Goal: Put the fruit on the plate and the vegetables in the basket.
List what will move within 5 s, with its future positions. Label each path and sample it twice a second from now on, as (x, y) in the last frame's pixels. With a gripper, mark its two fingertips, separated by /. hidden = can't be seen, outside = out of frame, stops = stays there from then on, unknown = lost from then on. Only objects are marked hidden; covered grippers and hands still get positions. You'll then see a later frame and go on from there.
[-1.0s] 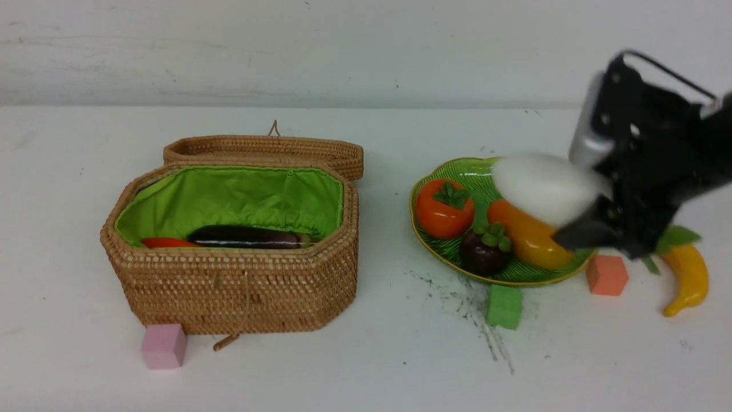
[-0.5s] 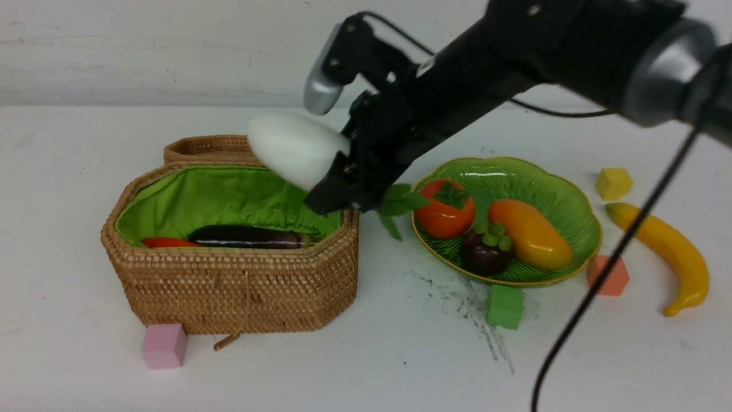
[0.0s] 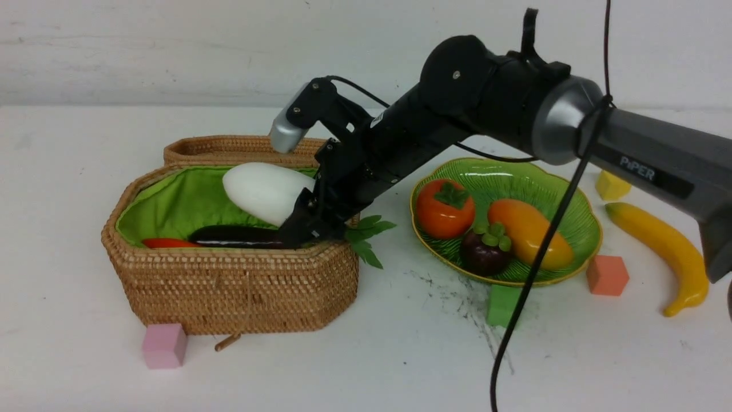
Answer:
white radish with green leaves: (291, 203) (271, 208) (255, 225) (254, 249) stops
yellow banana: (670, 250) (670, 250) (670, 250) (670, 250) (670, 250) (668, 249) (666, 249) (674, 220) (661, 157) (546, 154) (543, 183)
robot's right gripper: (285, 238)/(303, 205) (273, 219)/(293, 186) (251, 243)/(275, 199) (287, 182)/(307, 139) (608, 85)/(647, 71) (665, 225)/(709, 234) (653, 270)/(694, 269) (670, 284)/(697, 281) (651, 174)/(680, 171) (545, 174)/(566, 161) (548, 189)/(564, 172)

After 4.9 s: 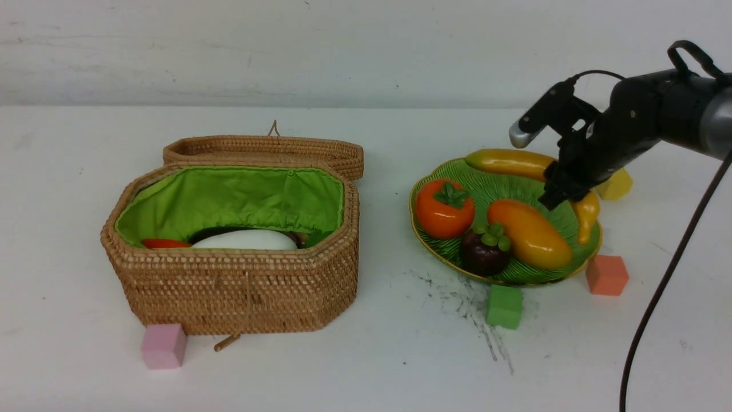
yellow banana: (546, 179) (534, 198) (527, 200) stops
robot's right gripper: (549, 194)/(565, 176) (542, 193)/(573, 164) (655, 65)/(687, 52) outside outside outside outside outside stops

